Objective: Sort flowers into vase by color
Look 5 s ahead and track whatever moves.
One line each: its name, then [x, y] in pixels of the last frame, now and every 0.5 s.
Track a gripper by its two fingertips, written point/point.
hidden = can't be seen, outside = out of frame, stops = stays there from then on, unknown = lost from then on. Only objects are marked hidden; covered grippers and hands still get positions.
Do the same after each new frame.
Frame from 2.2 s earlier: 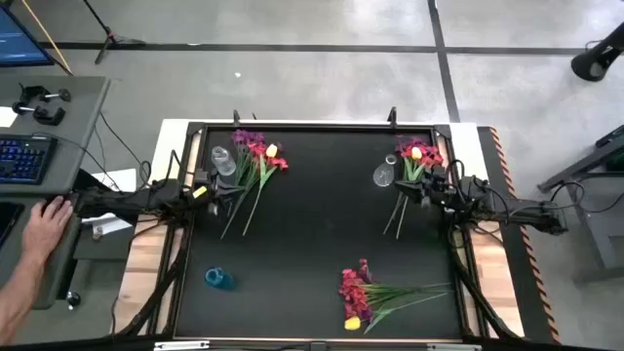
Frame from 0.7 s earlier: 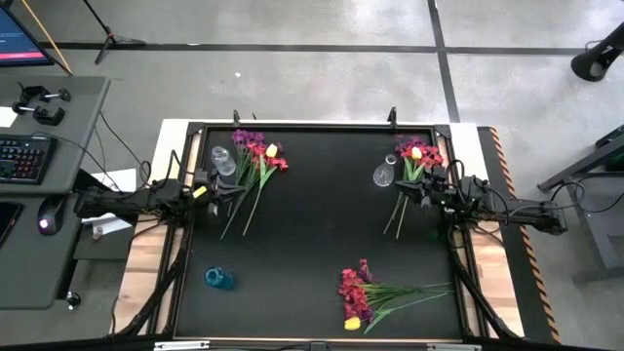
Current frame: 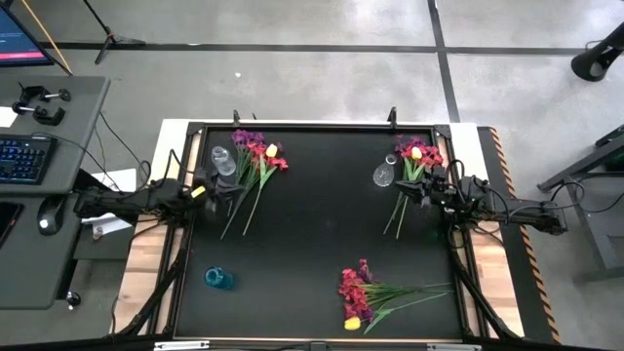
yellow tulip: [262, 181] [262, 181] [262, 181] [262, 181] [262, 181] [265, 180] [265, 146] [231, 98] [205, 95] [200, 106] [200, 114]
left gripper: [244, 186]/[244, 188] [236, 161]/[236, 164] [260, 178]/[255, 180] [264, 188]/[251, 186] [267, 190]/[248, 185] [265, 189]/[253, 185] [260, 160]/[257, 160] [232, 123]/[230, 124] [212, 119]/[210, 120] [209, 126]/[207, 127] [209, 132]/[207, 133]

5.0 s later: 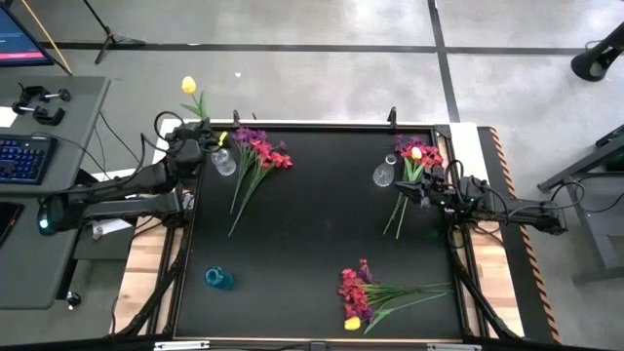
yellow tulip: [200, 114] [217, 132] [220, 131] [226, 131] stops
left gripper: [209, 132]/[207, 133] [219, 137]/[216, 140] [216, 133]/[228, 157] [229, 147]/[239, 163] [250, 156]/[254, 165] [273, 154]/[274, 158] [273, 148]/[274, 152] [273, 149]/[274, 153] stops
right gripper: [395, 184]/[395, 182] [395, 184]/[395, 182] [395, 184]/[395, 182] [395, 184]/[395, 182] [395, 184]/[395, 182] [397, 182]/[397, 180] [410, 162]/[411, 160] [420, 164]/[423, 161] [417, 182]/[424, 179] [403, 189]/[415, 187] [401, 190]/[414, 189]

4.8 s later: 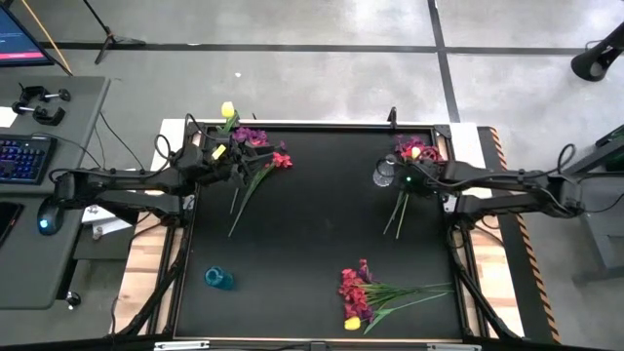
yellow tulip: [409, 184] [409, 184] [410, 185] [411, 186] [411, 187] [411, 187] [413, 188] [413, 185] [414, 182] [421, 169] [413, 83]
left gripper: [275, 152]/[275, 155] [275, 154]/[275, 157] [274, 153]/[274, 156] [273, 151]/[273, 154] [273, 151]/[273, 154] [273, 150]/[273, 153] [273, 149]/[273, 152] [273, 148]/[273, 151] [273, 148]/[273, 151] [253, 131]/[256, 139] [237, 114]/[240, 125]
right gripper: [401, 189]/[413, 188] [402, 191]/[414, 190] [404, 191]/[413, 190] [407, 192]/[412, 191] [408, 193]/[413, 192] [409, 194]/[413, 193] [411, 195]/[414, 194] [411, 193]/[414, 192] [412, 190]/[415, 189] [419, 176]/[422, 175] [401, 111]/[403, 108]

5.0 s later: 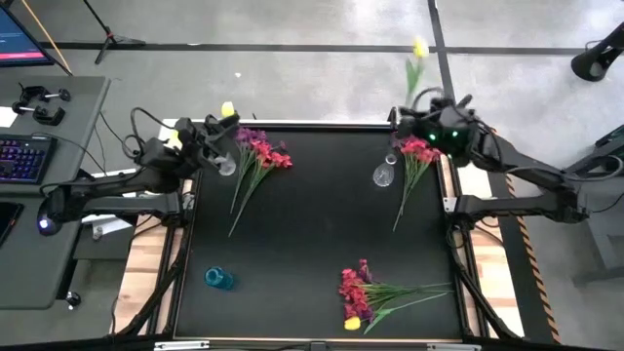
yellow tulip: [413, 83] [321, 89] [303, 77] [309, 72] [315, 66] stops
left gripper: [237, 114]/[240, 125] [215, 105]/[217, 112] [220, 99]/[226, 108] [222, 114]/[231, 126] [223, 128]/[235, 145] [222, 138]/[237, 153] [219, 144]/[236, 155] [222, 148]/[235, 155] [227, 151]/[236, 156] [227, 151]/[236, 156] [225, 146]/[233, 151]
right gripper: [401, 111]/[403, 108] [308, 113]/[309, 110] [290, 98]/[291, 96] [297, 96]/[298, 93] [304, 93]/[305, 90] stops

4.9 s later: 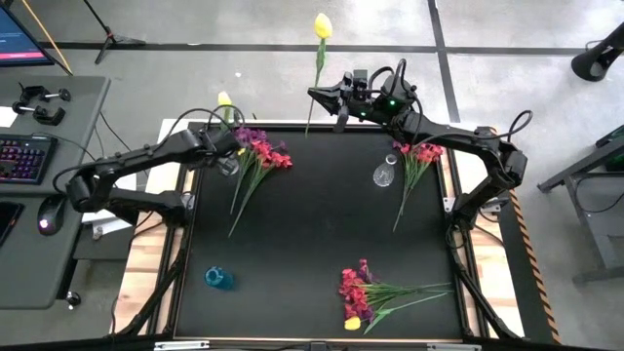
yellow tulip: [318, 64] [318, 64] [318, 64] [317, 69] [290, 95] [252, 105] [238, 107] [234, 114] [242, 126] [242, 132] [241, 135]
clear glass vase: [228, 161] [231, 161] [237, 161] [243, 161] stops
purple flower sprig: [246, 158] [248, 158] [253, 158] [258, 158] stops
left gripper: [224, 146]/[233, 151] [226, 146]/[235, 150] [230, 146]/[239, 150] [232, 143]/[243, 150] [215, 125]/[220, 133] [193, 109]/[194, 112] [190, 109]/[191, 112] [190, 110]/[191, 113] [188, 106]/[189, 109] [188, 106]/[189, 109] [195, 112]/[195, 115]
right gripper: [307, 92]/[308, 89] [307, 92]/[308, 89] [307, 92]/[308, 89] [306, 96]/[307, 93] [280, 119]/[281, 116] [245, 124]/[246, 121] [233, 121]/[234, 118] [232, 129]/[233, 127] [235, 141]/[242, 130] [268, 148]/[274, 131] [321, 173]/[315, 152]

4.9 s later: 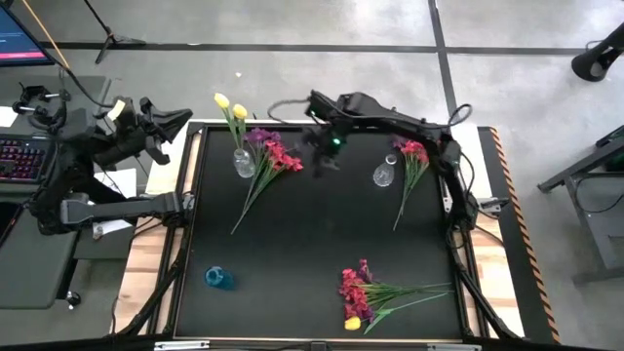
yellow tulip: [386, 312] [386, 312] [386, 312] [386, 312] [384, 298] [380, 275] [363, 242] [294, 172] [252, 139] [236, 135] [236, 138]
left gripper: [191, 110]/[192, 113] [209, 117]/[209, 121] [217, 120]/[217, 124] [217, 120]/[217, 124] [217, 120]/[217, 124] [217, 120]/[217, 124] [216, 118]/[216, 122] [211, 108]/[212, 111] [208, 103]/[209, 107] stops
right gripper: [311, 159]/[305, 137] [361, 231]/[353, 213] [384, 292]/[377, 272] [383, 316]/[376, 300] [381, 304]/[376, 293] [382, 279]/[379, 272] [367, 246]/[366, 242] [292, 178]/[292, 175] [247, 142]/[247, 139] [231, 135]/[232, 132] [232, 139]/[234, 135]

